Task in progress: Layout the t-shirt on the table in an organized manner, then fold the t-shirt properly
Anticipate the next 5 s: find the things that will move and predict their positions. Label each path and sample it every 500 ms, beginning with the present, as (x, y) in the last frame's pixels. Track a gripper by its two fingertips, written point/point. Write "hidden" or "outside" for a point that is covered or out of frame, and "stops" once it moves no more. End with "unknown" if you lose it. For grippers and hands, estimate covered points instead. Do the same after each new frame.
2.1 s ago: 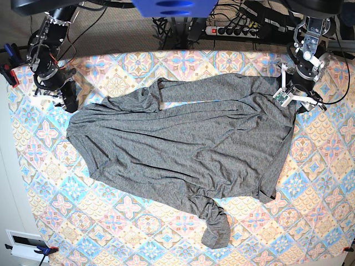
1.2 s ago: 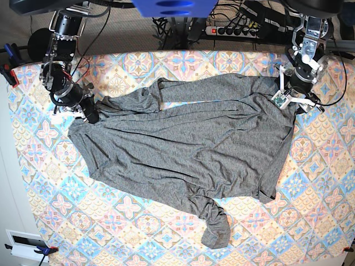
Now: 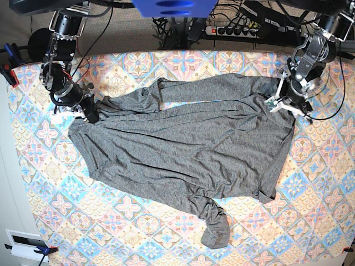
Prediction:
grey long-sleeved t-shirt: (191, 144) (192, 144) (188, 140) (139, 128) (102, 120) (95, 117) (95, 117) (95, 117) (95, 117) (109, 118) (142, 119)
robot's left gripper: (295, 114)/(288, 102) (290, 124)/(289, 123) (323, 141)/(322, 140) outside outside (240, 158)/(232, 150) (149, 132)/(141, 116) (181, 120)/(167, 96) (161, 108)/(144, 89) (166, 96)/(166, 95) (263, 127)/(262, 127)
robot's right gripper: (100, 115)/(100, 115) (101, 114)/(101, 114) (75, 120)/(75, 120) (36, 116)/(35, 115) (7, 125)/(6, 125) (26, 139)/(26, 138) (26, 131)/(25, 130) (23, 136)/(23, 136) (27, 135)/(27, 134) (28, 134)/(28, 134) (58, 132)/(58, 132)

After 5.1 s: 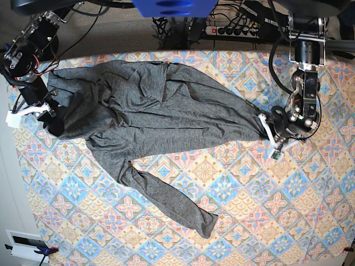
grey long-sleeved t-shirt: (149, 119) (157, 120) (158, 120) (159, 120) (159, 120) (159, 120) (159, 119) (159, 119) (158, 120) (156, 126) (155, 137)
robot's left gripper: (267, 133)/(267, 133) (270, 144)/(253, 138) (189, 155)/(171, 140) (168, 122)/(156, 104) (151, 106)/(142, 86) (148, 101)/(139, 81) (154, 94)/(146, 75) (153, 91)/(147, 72) (152, 86)/(152, 85) (186, 131)/(185, 130) (234, 163)/(233, 162)
robot's right gripper: (63, 131)/(63, 130) (74, 129)/(74, 129) (74, 128)/(74, 128) (74, 124)/(74, 124) (72, 126)/(72, 126) (73, 123)/(73, 122) (73, 123)/(73, 122) (73, 123)/(73, 122) (73, 123)/(73, 122) (73, 124)/(72, 124) (72, 158)/(72, 157)

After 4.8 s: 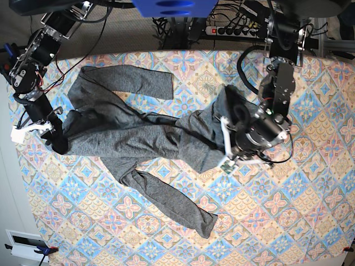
grey long-sleeved t-shirt: (153, 133) (156, 139) (159, 146) (169, 166) (153, 194) (155, 199) (123, 185) (44, 118) (55, 129) (128, 152) (198, 183)
robot's left gripper: (220, 151)/(219, 150) (246, 174)/(245, 174) (255, 163)/(253, 162) (292, 205)/(290, 205) (310, 248)/(309, 248) (322, 264)/(321, 264) outside outside (254, 180)/(253, 179) (231, 120)/(231, 119) (224, 99)/(221, 97)
robot's right gripper: (67, 148)/(67, 148) (78, 168)/(77, 168) (56, 134)/(56, 133) (23, 156)/(23, 156) outside outside outside outside (31, 193)/(31, 193) (201, 262)/(200, 263) outside

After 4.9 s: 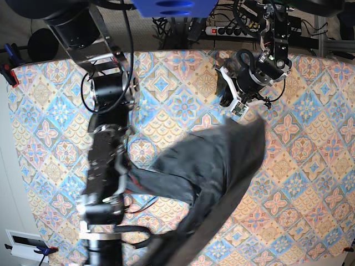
grey long-sleeved t-shirt: (208, 177) (158, 206) (153, 186) (153, 182) (152, 182) (152, 182) (152, 182) (153, 182) (158, 183) (160, 183) (163, 183)
robot's left gripper: (226, 104)/(225, 103) (221, 92)/(208, 83) (239, 166)/(223, 148) (244, 189)/(227, 175) (226, 183)/(209, 170) (229, 189)/(211, 177) (213, 175)/(213, 175) (219, 173)/(219, 172) (233, 203)/(232, 203) (238, 215)/(237, 215) (243, 257)/(242, 257)
robot's right gripper: outside (105, 247)/(104, 247) (103, 193)/(102, 193) (106, 169)/(106, 169) (107, 167)/(107, 167) (123, 161)/(122, 161) (120, 159)/(119, 159) (119, 158)/(118, 158) (121, 157)/(120, 157) (129, 155)/(129, 156) (116, 194)/(115, 194)

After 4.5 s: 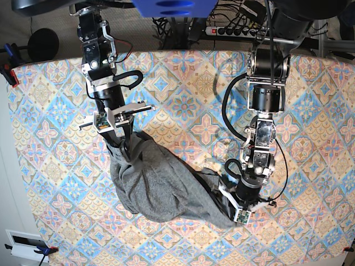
grey long-sleeved t-shirt: (160, 183) (163, 183) (166, 184) (169, 184) (168, 184) (166, 183) (159, 176) (155, 175) (139, 149) (123, 173) (111, 173)
robot's left gripper: (238, 215)/(237, 215) (243, 257)/(242, 257) (253, 249)/(251, 249) (252, 236)/(251, 236) (249, 237)/(247, 236) (248, 231)/(246, 231) (245, 212)/(243, 212) (252, 220)/(251, 220) (244, 178)/(242, 178) (229, 234)/(227, 235) (170, 250)/(167, 250)
robot's right gripper: (129, 155)/(129, 156) (116, 194)/(115, 194) (90, 204)/(89, 204) (70, 191)/(69, 191) (71, 191)/(70, 191) (71, 191)/(70, 191) (45, 194)/(44, 194) (26, 204)/(25, 204) (9, 181)/(8, 181) outside outside

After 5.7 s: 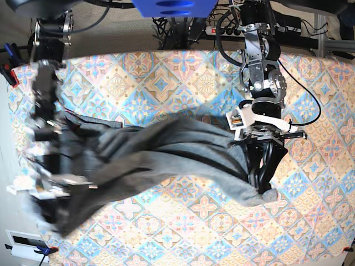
grey long-sleeved t-shirt: (147, 158) (161, 157) (175, 156) (180, 155) (180, 154) (180, 154) (180, 154) (180, 154) (179, 154) (179, 154) (183, 155)
robot's left gripper: (261, 193)/(259, 193) (297, 174)/(296, 174) (303, 171)/(292, 169) (311, 153)/(299, 152) stops
robot's right gripper: (49, 232)/(48, 232) (162, 192)/(162, 193) (162, 197)/(153, 202) (61, 201)/(54, 195) (63, 141)/(56, 136) (87, 120)/(78, 115) (85, 121)/(77, 115) (80, 122)/(76, 113) (85, 116)/(84, 115) (70, 149)/(70, 148) (200, 186)/(198, 186)

